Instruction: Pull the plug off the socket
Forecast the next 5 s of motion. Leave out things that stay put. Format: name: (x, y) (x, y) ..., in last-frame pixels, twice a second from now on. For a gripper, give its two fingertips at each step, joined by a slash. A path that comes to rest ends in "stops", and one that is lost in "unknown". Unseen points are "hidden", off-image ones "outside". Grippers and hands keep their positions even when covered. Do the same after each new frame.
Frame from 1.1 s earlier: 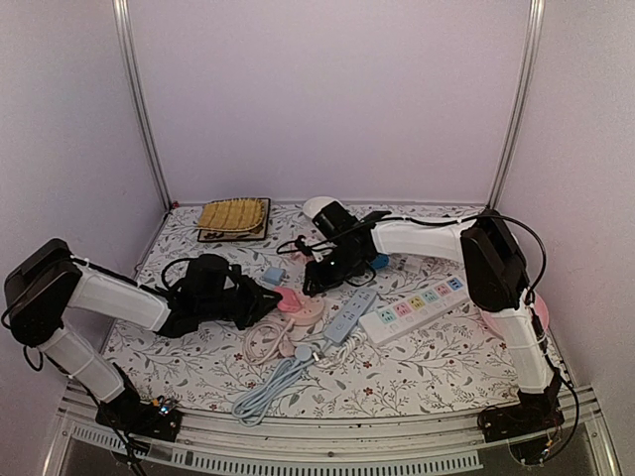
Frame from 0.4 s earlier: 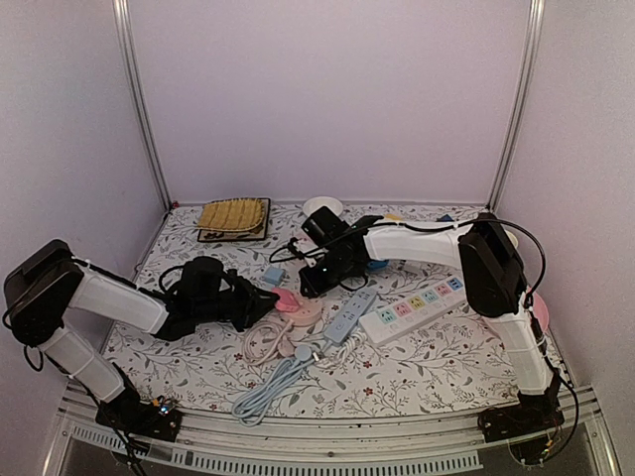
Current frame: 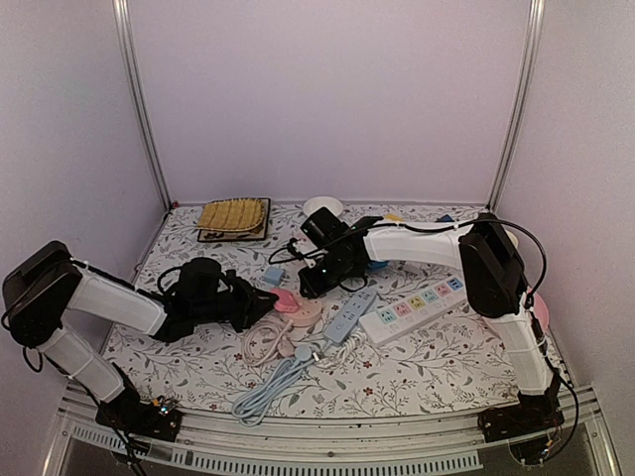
pink plug adapter: (284, 300) (283, 290) (272, 269) (242, 282) (227, 294) (230, 301) (232, 306) stops
round pink socket with cord: (301, 311) (295, 304) (285, 303) stops
robot's left gripper: (275, 301)/(277, 297) (274, 291)/(275, 286) (263, 272)/(264, 268) (234, 281)/(237, 277) (216, 293)/(219, 289) (223, 298)/(230, 291) (222, 283)/(247, 264) (210, 265)/(240, 245) (186, 239)/(214, 219) (169, 247)/(199, 234) (152, 255)/(185, 245)
robot's right gripper: (303, 296)/(309, 293) (311, 300)/(318, 296) (315, 303)/(321, 299) (314, 263)/(323, 260) (328, 254)/(339, 251) (370, 242)/(381, 240) (392, 239)/(412, 240) (415, 225)/(448, 232) (464, 231)/(494, 245) (481, 239)/(513, 248) (488, 249)/(522, 254)

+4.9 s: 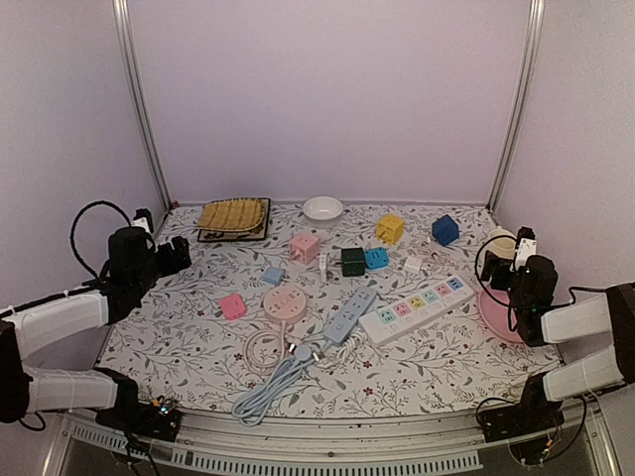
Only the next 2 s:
robot's left gripper: (154, 252)/(186, 242) (136, 248)/(171, 241) (142, 249)/(177, 247) stops

